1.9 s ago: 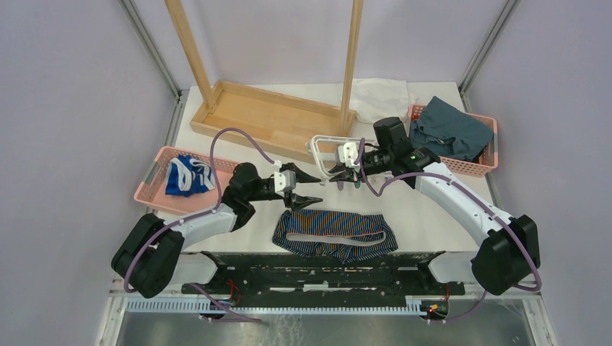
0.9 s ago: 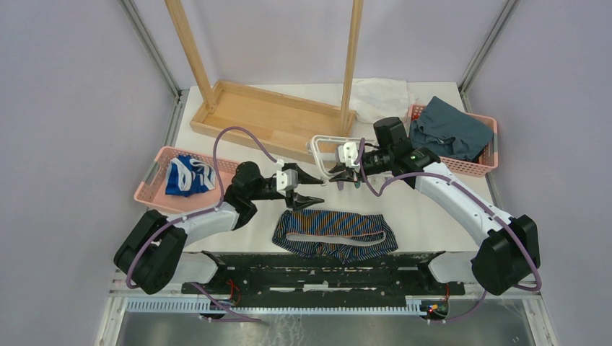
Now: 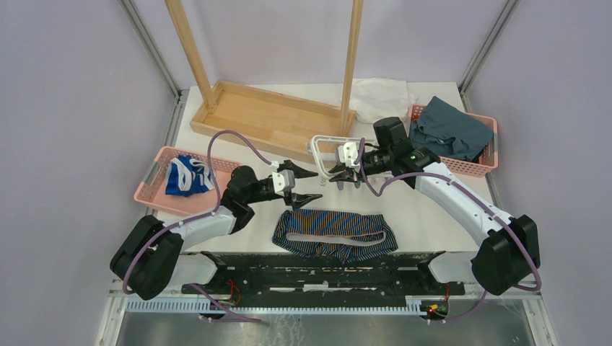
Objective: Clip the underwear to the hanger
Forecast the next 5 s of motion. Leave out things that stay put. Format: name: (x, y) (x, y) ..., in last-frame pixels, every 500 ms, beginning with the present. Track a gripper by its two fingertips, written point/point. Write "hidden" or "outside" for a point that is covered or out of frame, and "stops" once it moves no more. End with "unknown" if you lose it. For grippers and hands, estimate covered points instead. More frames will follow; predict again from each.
robot's left gripper: (319, 175)/(322, 194) (320, 169)/(325, 191) (326, 171)/(328, 193) (328, 173)/(328, 193) (328, 176)/(329, 191) (329, 177)/(329, 189) (329, 178)/(329, 186) stops

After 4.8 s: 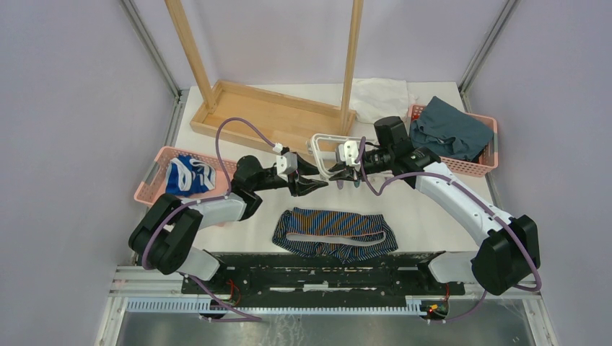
white clip hanger: (360, 160) (360, 160) (360, 160) (360, 162) (359, 165) (355, 167) (351, 170) stops
robot's left gripper: (327, 172)/(328, 182) (327, 172)/(329, 183) (327, 175)/(328, 181) (327, 177)/(327, 177) (323, 181)/(323, 181) (316, 181)/(316, 181) (308, 185)/(309, 186) (304, 183)/(305, 183) (300, 180)/(300, 180) stops
robot's right gripper: (329, 176)/(328, 173) (329, 176)/(328, 173) (329, 177)/(328, 173) (330, 178)/(329, 175) (326, 180)/(326, 177) (320, 180)/(320, 174) (321, 170)/(326, 147) (337, 167)/(356, 150) (309, 234)/(314, 205) (316, 247)/(312, 223) (306, 241)/(304, 226)

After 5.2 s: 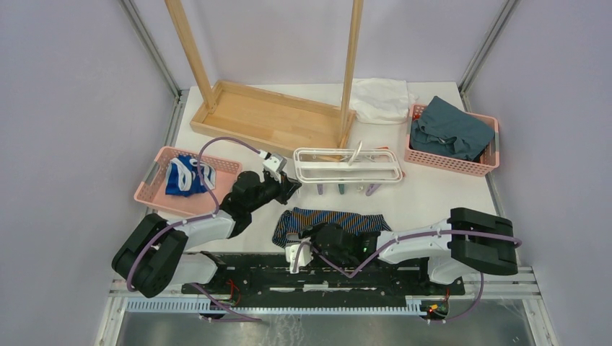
robot's left gripper: (299, 182)/(300, 182) (300, 182)/(300, 183) (300, 182)/(301, 183) (301, 182)/(302, 183) (301, 183)/(302, 184) (301, 183)/(302, 184) (301, 183)/(302, 184) (302, 182)/(303, 182) (303, 177)/(304, 178) (308, 184)/(309, 184) (311, 188)/(311, 188)
robot's right gripper: (306, 243)/(303, 227) (307, 241)/(305, 227) (310, 240)/(307, 228) (308, 234)/(307, 226) (302, 238)/(301, 229) (297, 234)/(296, 227) (297, 231)/(297, 231) (301, 221)/(301, 221) (311, 214)/(311, 214) stops

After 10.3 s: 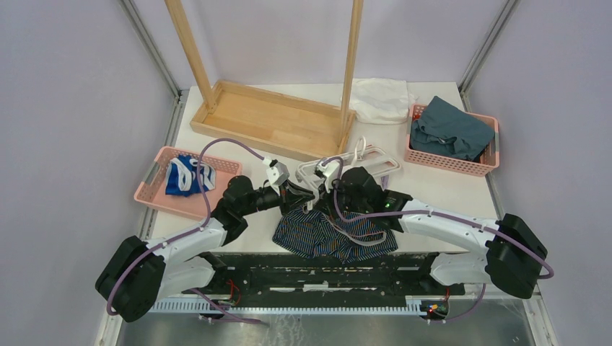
robot's left gripper: (314, 195)/(315, 196) (314, 197)/(315, 197) (315, 199)/(315, 200) stops
robot's right gripper: (315, 205)/(315, 205) (319, 208)/(319, 208) (321, 210)/(321, 210) (326, 214)/(326, 214) (318, 220)/(318, 220) (314, 217)/(314, 217) (317, 215)/(317, 215) (318, 221)/(318, 221) (316, 218)/(316, 218) (318, 214)/(318, 214) (316, 220)/(316, 220)

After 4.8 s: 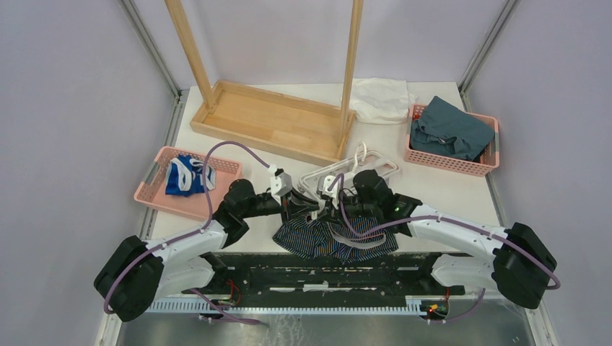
robot's left gripper: (319, 206)/(319, 207) (304, 189)/(304, 190) (299, 187)/(299, 188) (299, 188)/(299, 188) (299, 188)/(299, 189) stops
robot's right gripper: (318, 217)/(318, 217) (310, 228)/(311, 226) (311, 240)/(312, 222) (307, 244)/(307, 228) (314, 237)/(313, 225) (312, 229)/(312, 226) (315, 237)/(313, 221) (309, 236)/(305, 226) (310, 230)/(308, 224) (310, 224)/(310, 224) (317, 215)/(317, 215)

